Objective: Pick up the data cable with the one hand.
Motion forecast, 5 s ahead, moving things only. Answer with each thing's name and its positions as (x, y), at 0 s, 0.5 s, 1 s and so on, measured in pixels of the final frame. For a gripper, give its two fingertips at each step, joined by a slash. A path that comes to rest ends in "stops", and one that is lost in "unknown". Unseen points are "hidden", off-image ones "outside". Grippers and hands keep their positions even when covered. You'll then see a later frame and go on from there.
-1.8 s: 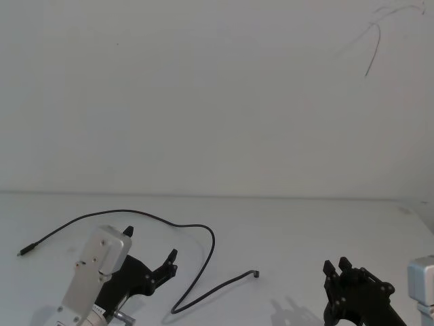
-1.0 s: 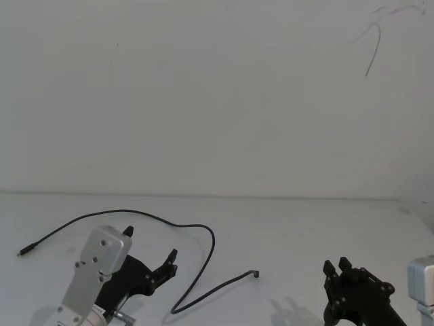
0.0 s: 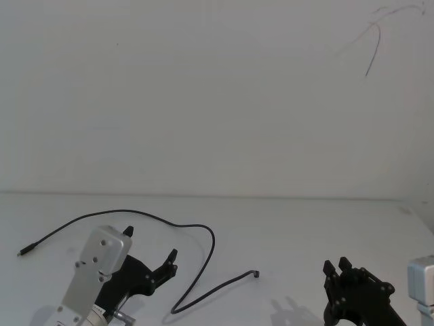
left gripper: (131, 228)/(176, 251) (133, 223)/(176, 247) (136, 218)/(178, 246) (145, 223)/(185, 257) (157, 239)/(195, 279) (165, 253)/(201, 294) (169, 258)/(205, 297) (182, 262)/(214, 296) (195, 266)/(221, 293) (202, 271)/(213, 282) (203, 271)/(209, 276)

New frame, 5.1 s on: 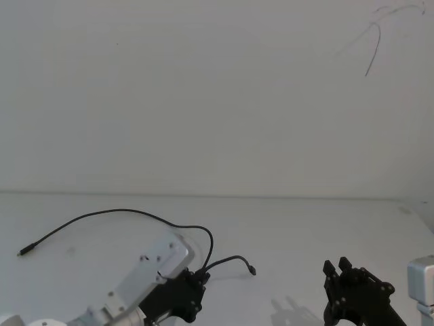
black data cable: (175, 226) (173, 232) (172, 238) (175, 240) (178, 243) (179, 244) stops
black screwdriver: (337, 304) (336, 302) (335, 301) (329, 296) (323, 291) (315, 281) (305, 268) (296, 264) (296, 266) (292, 268) (293, 261)
left gripper: (203, 270)/(208, 274) (178, 266)/(184, 271) (154, 262)/(160, 268) (168, 268)/(173, 274) (183, 275)/(189, 282) (190, 279)/(195, 285) stops
right gripper: (328, 261)/(343, 258) (327, 261)/(342, 257) (326, 260)/(341, 257) (323, 256)/(338, 253) (318, 250)/(333, 248) (311, 241)/(325, 239) (301, 229)/(316, 227) (294, 224)/(307, 222) (291, 225)/(305, 223) (287, 228)/(300, 225) (289, 220)/(302, 217)

